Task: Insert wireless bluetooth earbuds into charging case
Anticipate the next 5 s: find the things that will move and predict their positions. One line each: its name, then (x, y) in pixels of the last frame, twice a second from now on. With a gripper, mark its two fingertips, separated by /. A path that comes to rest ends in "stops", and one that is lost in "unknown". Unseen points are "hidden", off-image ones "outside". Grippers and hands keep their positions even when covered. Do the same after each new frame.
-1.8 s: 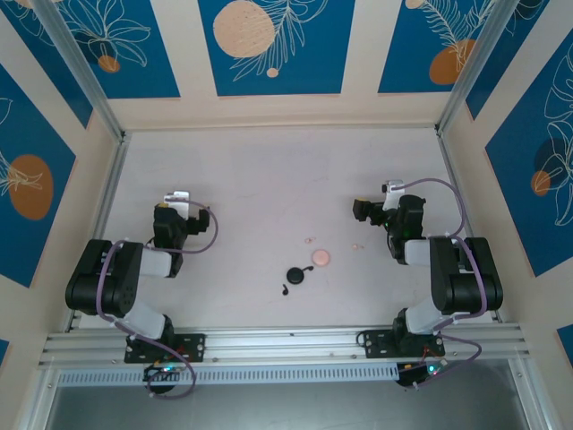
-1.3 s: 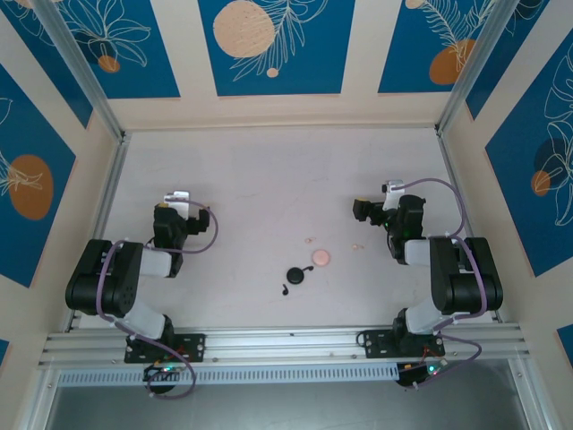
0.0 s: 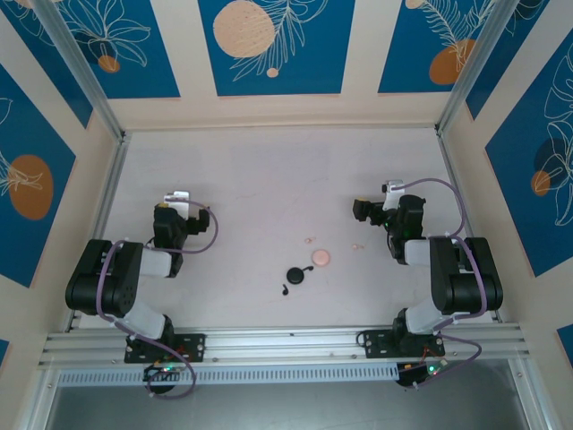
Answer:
pink round charging case: (321, 258) (321, 258) (321, 258) (321, 258) (321, 258) (321, 258) (322, 258) (323, 258) hidden hidden (291, 224)
robot's left gripper: (170, 203)/(201, 205) (171, 201)/(201, 203) (187, 185)/(214, 189) (221, 203)/(246, 211) (236, 232)/(259, 238) (234, 244)/(256, 248) (232, 247)/(255, 252) (232, 247)/(255, 252) (233, 247)/(256, 252) (258, 223)/(276, 227) (271, 222)/(283, 225)
robot's right gripper: (365, 197)/(394, 198) (367, 190)/(395, 192) (363, 179)/(394, 180) (350, 205)/(380, 210) (349, 232)/(377, 239) (328, 249)/(352, 252) (318, 255)/(341, 255) (318, 258)/(337, 257) (320, 255)/(334, 255) (305, 232)/(317, 226) (290, 226)/(300, 216)

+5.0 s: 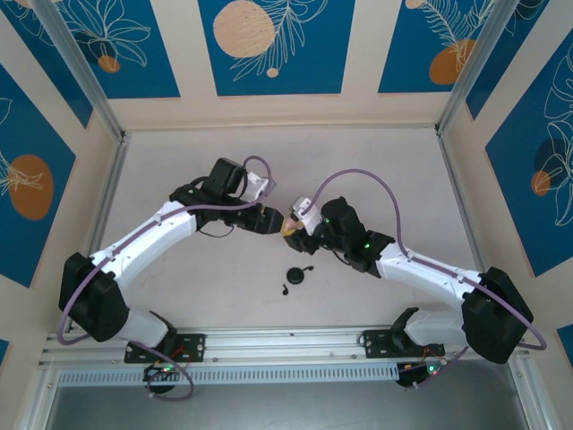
pink round charging case: (291, 224) (288, 224) (285, 223) (284, 223) (283, 225) (284, 231) (285, 234) (284, 234) (283, 233) stops
robot's left gripper: (271, 223)/(283, 226) (273, 225)/(281, 227) (277, 228)/(282, 230) (278, 227)/(281, 228) (278, 227)/(280, 229) (277, 230)/(278, 233) (277, 236)/(278, 239) (277, 235)/(278, 238) (278, 233)/(279, 236) (278, 229)/(279, 237) (279, 227)/(281, 243)
robot's right gripper: (290, 226)/(300, 216) (284, 228)/(294, 217) (283, 228)/(293, 217) (281, 227)/(297, 210) (299, 225)/(312, 208) (313, 224)/(321, 206) (312, 221)/(315, 204) (301, 219)/(302, 202) (292, 233)/(290, 217) (289, 231)/(287, 226) (289, 230)/(288, 225)

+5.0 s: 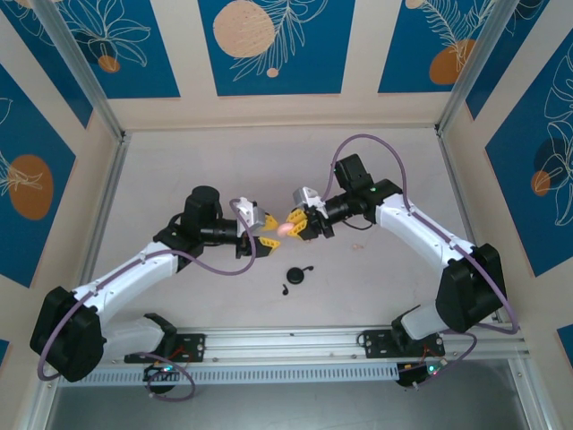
pink round charging case: (286, 229) (280, 233) (280, 233) (281, 231) (281, 232) (281, 233) (277, 231) (270, 229) (267, 228) stops
robot's left gripper: (279, 227)/(281, 243) (280, 230)/(281, 243) (279, 235)/(280, 241) (279, 236)/(280, 240) (279, 237)/(280, 241) (280, 239)/(281, 243) (275, 234)/(276, 237) (268, 233)/(270, 236) stops
robot's right gripper: (289, 230)/(289, 225) (284, 234)/(283, 229) (285, 235)/(283, 224) (288, 220)/(288, 209) (304, 203)/(307, 194) (318, 219)/(322, 210) (317, 223)/(319, 213) (313, 229)/(313, 218) (313, 239)/(313, 230) (313, 242)/(312, 233) (313, 242)/(312, 235)

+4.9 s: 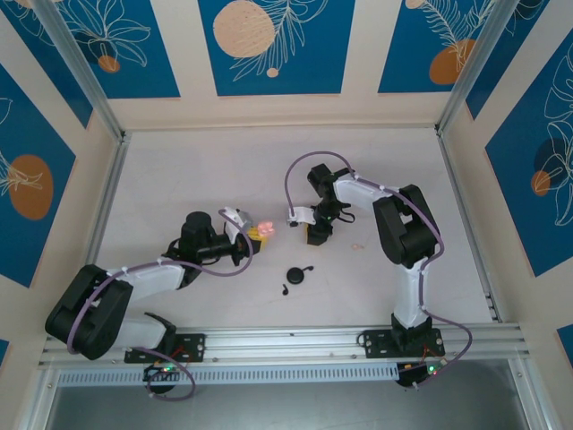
pink round charging case: (265, 229) (265, 231) (270, 231) (283, 229) (294, 224) (299, 221) (299, 217) stops
pink earbud: hidden hidden hidden (310, 221) (309, 215) (300, 216) stops
robot's left gripper: (264, 234)/(266, 237) (264, 234)/(266, 237) (267, 235)/(268, 238) (282, 238)/(283, 241) (296, 229)/(297, 232) (301, 225)/(303, 229) (301, 222)/(303, 225) stops
robot's right gripper: (313, 242)/(312, 234) (313, 240)/(313, 235) (314, 238)/(314, 235) (314, 219)/(315, 216) (312, 209)/(313, 207) (301, 210)/(303, 207) (302, 210)/(303, 207) (302, 209)/(303, 206) (303, 211)/(305, 207) stops

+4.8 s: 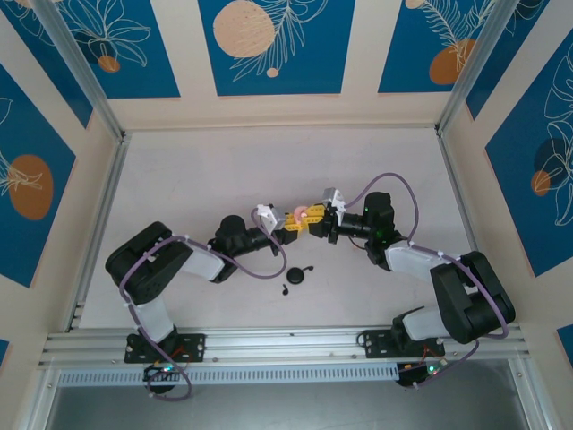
robot's right gripper: (304, 213)/(307, 208) (304, 214)/(307, 207) (304, 215)/(309, 205) (306, 217)/(313, 204) (308, 215)/(317, 202) (314, 204)/(323, 199) (318, 207)/(326, 207) (315, 209)/(318, 210) (314, 212)/(316, 212) (310, 215)/(312, 215) (306, 216)/(308, 217)

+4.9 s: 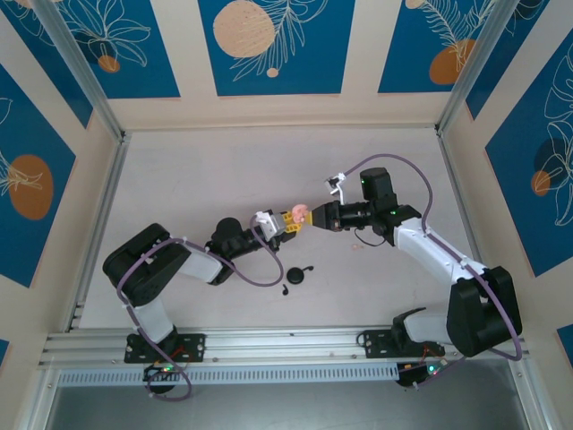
pink round charging case: (300, 213) (299, 212) (297, 219) (294, 225) (293, 229) stops
pink earbud: (303, 216) (300, 215) (298, 221) (296, 227) (295, 232) stops
robot's left gripper: (300, 218)/(302, 222) (300, 218)/(302, 222) (300, 219)/(302, 223) (296, 227)/(298, 231) (293, 235)/(294, 238) stops
robot's right gripper: (307, 216)/(309, 216) (304, 217)/(305, 217) (303, 217)/(304, 217) (326, 209)/(330, 210) (352, 229)/(362, 232) (356, 237)/(367, 241) (357, 240)/(368, 243) (354, 244)/(364, 248) (354, 234)/(366, 235) (354, 247)/(365, 242) (356, 247)/(367, 242)

